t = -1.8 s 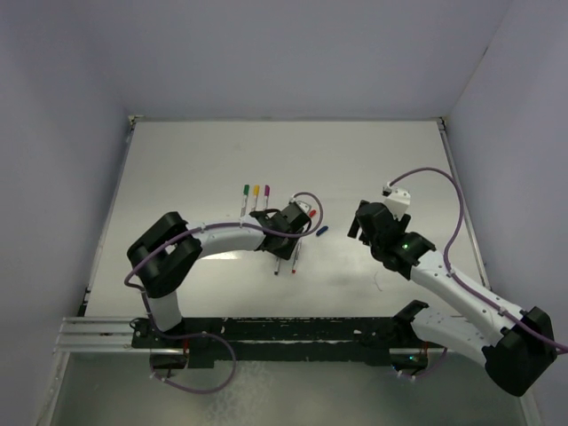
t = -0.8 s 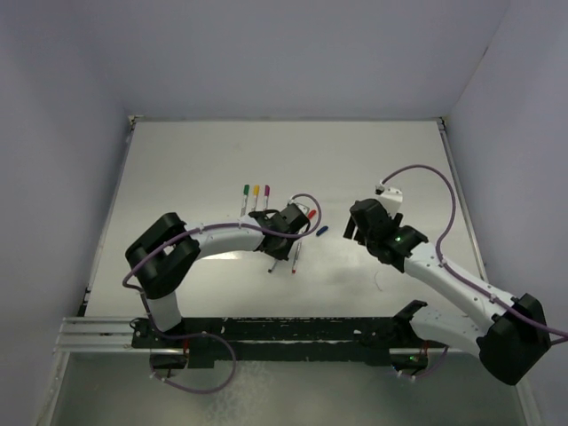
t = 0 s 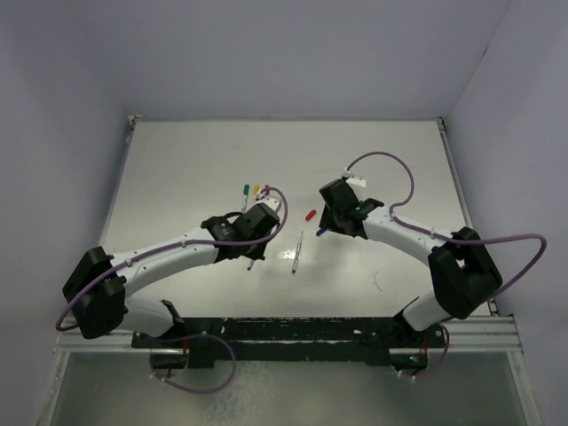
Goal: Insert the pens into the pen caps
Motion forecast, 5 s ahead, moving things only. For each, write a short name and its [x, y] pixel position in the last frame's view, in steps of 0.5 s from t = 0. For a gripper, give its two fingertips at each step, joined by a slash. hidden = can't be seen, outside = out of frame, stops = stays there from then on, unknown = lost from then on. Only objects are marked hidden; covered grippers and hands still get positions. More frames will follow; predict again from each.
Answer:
white pen with blue end: [257, 250] [250, 252] [246, 253] [246, 253] [246, 252] [251, 252] [270, 248] [298, 243] [310, 239] stops
blue pen cap: [321, 231] [321, 231] [321, 231] [321, 231] [320, 230] [323, 230] hidden [336, 199] [332, 199] [327, 199] [323, 201]
robot's left gripper: [258, 250]/[258, 250] [247, 251]/[247, 251] [245, 252]/[245, 252] [245, 252]/[245, 252] [246, 252]/[247, 252] [249, 251]/[249, 251] [269, 248]/[269, 248] [299, 246]/[299, 246] [314, 242]/[314, 242] [312, 238]/[312, 239] [311, 237]/[311, 237]
robot's right gripper: [326, 222]/[340, 226] [316, 217]/[332, 222] [316, 226]/[330, 231] [316, 228]/[328, 233] [317, 227]/[323, 229] [321, 229]/[321, 229] [332, 214]/[332, 214] [336, 206]/[337, 206] [330, 201]/[330, 201] [326, 199]/[326, 199] [323, 202]/[323, 202]

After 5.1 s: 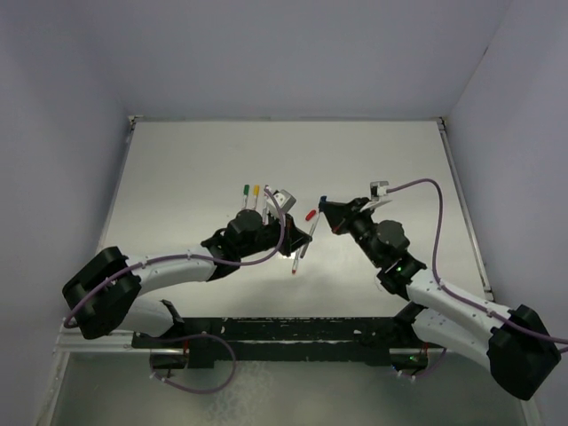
white pen with blue end: [311, 234] [311, 233] [306, 231] [298, 225] [290, 221] [283, 220] [274, 213] [261, 197] [239, 201] [233, 205] [233, 206]
blue pen cap: [322, 201] [319, 203] [312, 208] [301, 201] [292, 198] [285, 198] [275, 191] [261, 176] hidden hidden hidden
robot's left gripper: [311, 237]/[311, 237] [310, 236]/[310, 236] [307, 231]/[307, 231] [299, 223]/[299, 224] [289, 220]/[289, 220] [285, 219]/[285, 219] [280, 216]/[280, 216] [267, 200]/[267, 200] [236, 197]/[236, 197] [233, 207]/[234, 207] [232, 207]/[235, 207]
robot's right gripper: [322, 202]/[322, 202] [319, 204]/[319, 204] [311, 209]/[311, 209] [299, 204]/[300, 204] [290, 204]/[290, 203] [285, 203]/[286, 203] [295, 206]/[300, 205] [311, 208]/[344, 206] [327, 213]/[360, 216] [329, 214]/[360, 218] [329, 216]/[360, 221]

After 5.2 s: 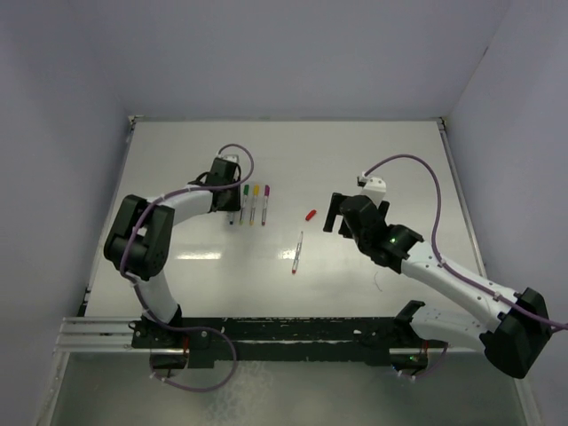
white pen with red end: [297, 253] [297, 253] [297, 253] [297, 253] [295, 252] [292, 251] [285, 252] [270, 256] [264, 255] stops
robot's left gripper: [229, 206]/[237, 206] [224, 190]/[234, 190] [258, 214]/[270, 216] [287, 249]/[299, 255] [293, 248]/[305, 254] [289, 249]/[296, 253] [287, 253]/[287, 253] [271, 253]/[271, 253] [265, 254]/[265, 254] stops
robot's right gripper: [329, 216]/[361, 220] [329, 216]/[360, 221] [331, 215]/[362, 221] [348, 211]/[379, 222] [352, 214]/[383, 225] [350, 215]/[380, 226] [340, 215]/[364, 222] [316, 211]/[332, 215] [308, 210]/[319, 214] stops

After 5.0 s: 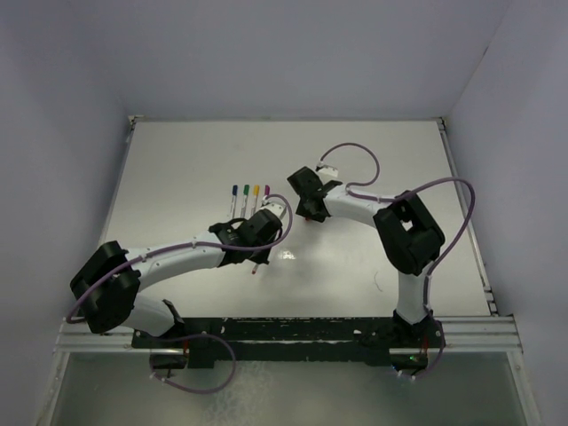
white pen with red end: [264, 254] [264, 254] [267, 253] [278, 252] [297, 249] [303, 245] [308, 240] [311, 237] [311, 236] [310, 234] [308, 229]
red pen cap: [311, 215] [311, 215] [312, 218] [316, 219] [320, 213] [320, 210] [320, 207] [320, 205] [320, 205] [314, 208] [312, 207]
robot's left gripper: [264, 253]/[264, 253] [265, 253]/[265, 253] [265, 253]/[265, 253] [276, 252]/[276, 252] [300, 249]/[300, 249] [309, 247]/[309, 247] [310, 243]/[310, 243] [311, 240]/[311, 240] [311, 238]/[311, 238] [310, 235]/[310, 235] [309, 228]/[309, 228]
robot's right gripper: [306, 212]/[316, 215] [309, 211]/[316, 213] [313, 213]/[313, 213] [317, 209]/[317, 209] [320, 209]/[320, 209] [323, 200]/[323, 200] [322, 200]/[322, 200] [320, 202]/[321, 202] [320, 202]/[320, 202] [315, 205]/[315, 205] [310, 206]/[311, 206]

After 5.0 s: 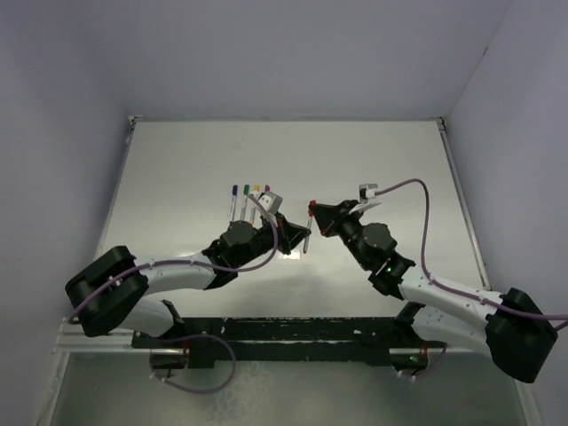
white pen with red end: [308, 229] [301, 226] [295, 224] [289, 214] [289, 202] [286, 203] [278, 207] stops
red pen cap: [311, 207] [304, 205] [298, 204] [291, 193] [291, 182] hidden hidden hidden hidden [280, 189] [280, 189]
robot's left gripper: [309, 228]/[309, 228] [300, 222]/[300, 222] [295, 220]/[295, 220] [292, 223]/[292, 223] [289, 207]/[289, 207] [289, 196]/[289, 196] [278, 206]/[279, 206] [277, 204]/[278, 204] [275, 204]/[280, 204] [277, 191]/[284, 192] [254, 188]/[264, 189]
robot's right gripper: [310, 206]/[310, 206] [303, 204]/[303, 204] [296, 203]/[296, 203] [293, 206]/[295, 206] [318, 203]/[330, 202] [328, 216]/[349, 216] [327, 222]/[355, 224] [326, 223]/[354, 226] [324, 225]/[352, 227] [325, 226]/[353, 228] [353, 216]/[384, 225]

